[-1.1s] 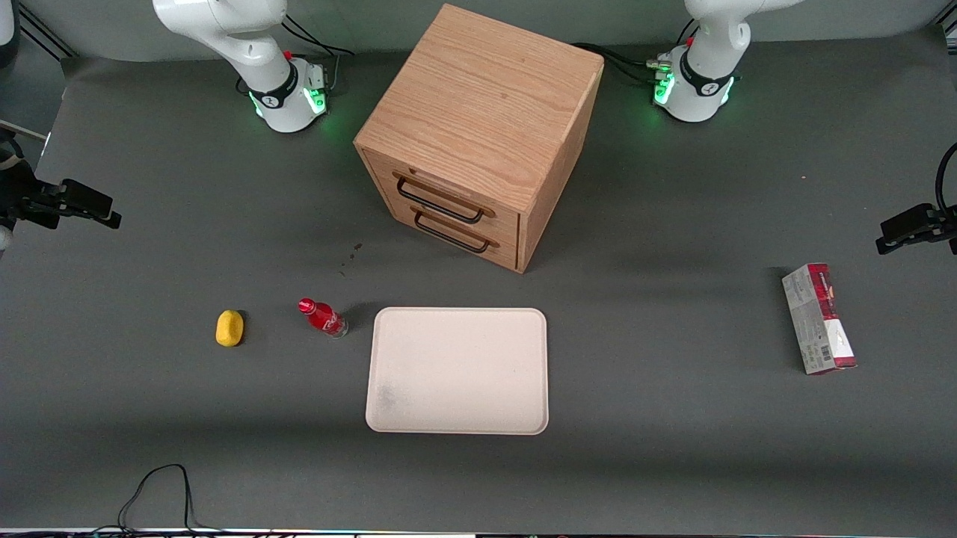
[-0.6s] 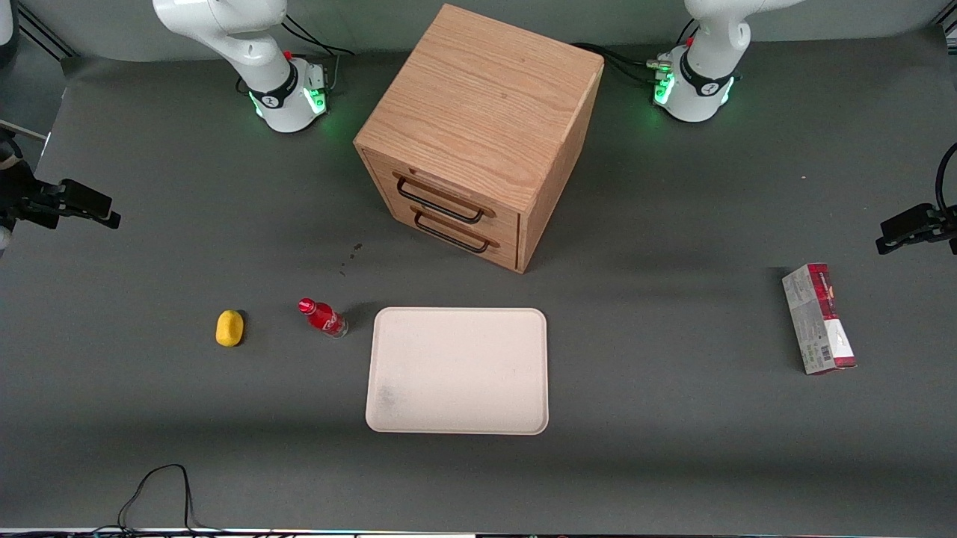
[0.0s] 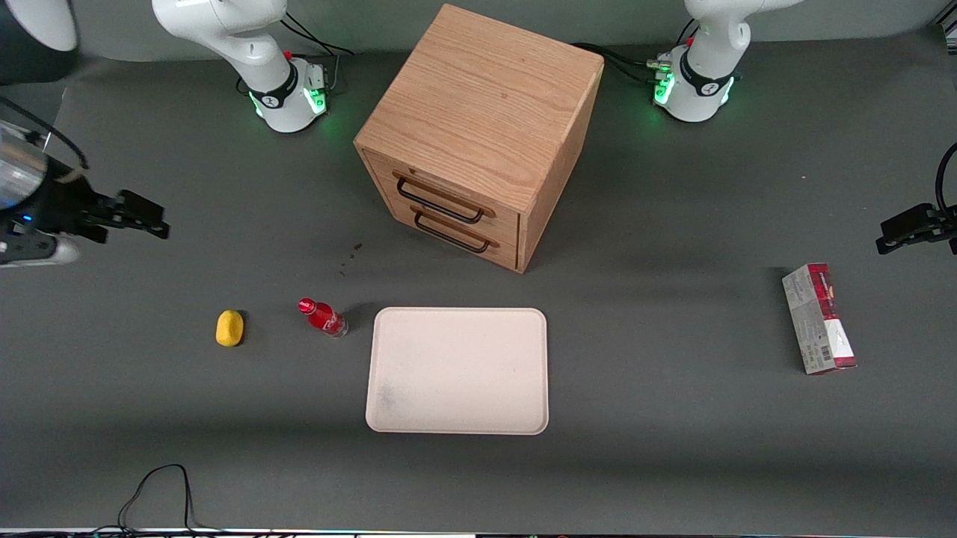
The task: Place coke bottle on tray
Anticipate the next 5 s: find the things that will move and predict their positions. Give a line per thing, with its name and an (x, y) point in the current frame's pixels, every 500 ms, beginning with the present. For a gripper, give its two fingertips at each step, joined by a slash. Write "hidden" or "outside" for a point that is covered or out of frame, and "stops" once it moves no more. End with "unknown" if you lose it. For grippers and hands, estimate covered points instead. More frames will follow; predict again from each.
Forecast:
red coke bottle: (323, 317) (323, 317) (323, 317) (323, 317) (323, 317) (323, 317) (323, 317) (323, 317) (318, 315) (290, 295) (278, 284)
left gripper: (167, 223)/(166, 238) (258, 238)/(254, 261) (275, 264)/(271, 287) (311, 294)/(306, 313) (331, 295)/(324, 313) (338, 293)/(330, 313) (333, 295)/(326, 313) (329, 296)/(321, 313) (320, 294)/(313, 310) (285, 269)/(279, 287) (269, 253)/(261, 274)

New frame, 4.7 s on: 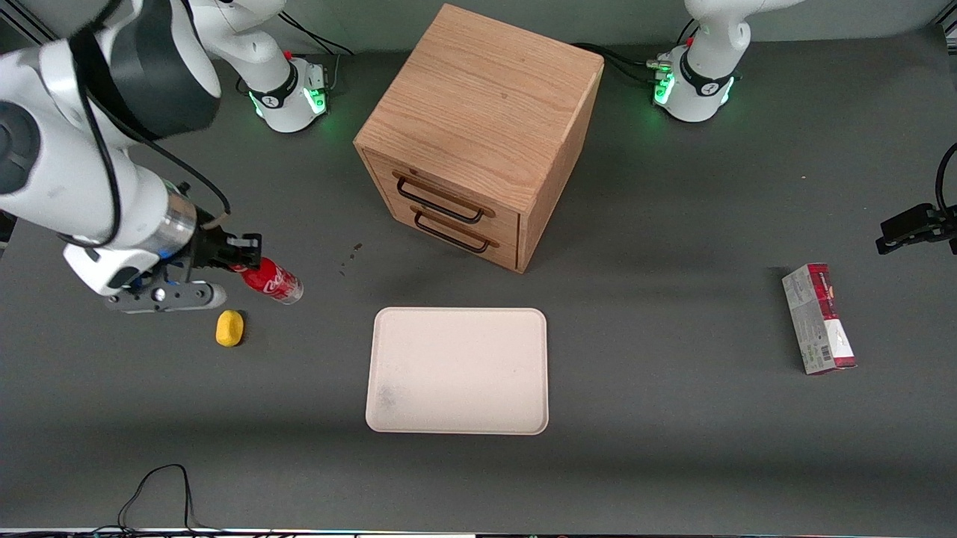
red coke bottle: (271, 279) (287, 289) (343, 321) (360, 350) (375, 375) (383, 385) stops
left gripper: (260, 250)/(254, 269) (278, 256)/(269, 279) (348, 292)/(336, 314) (367, 326)/(357, 347) (384, 356)/(376, 375) (393, 366)/(385, 386) (397, 369)/(390, 389) (408, 365)/(398, 393) (376, 305)/(370, 323) (266, 246)/(262, 266) (175, 230)/(172, 245)

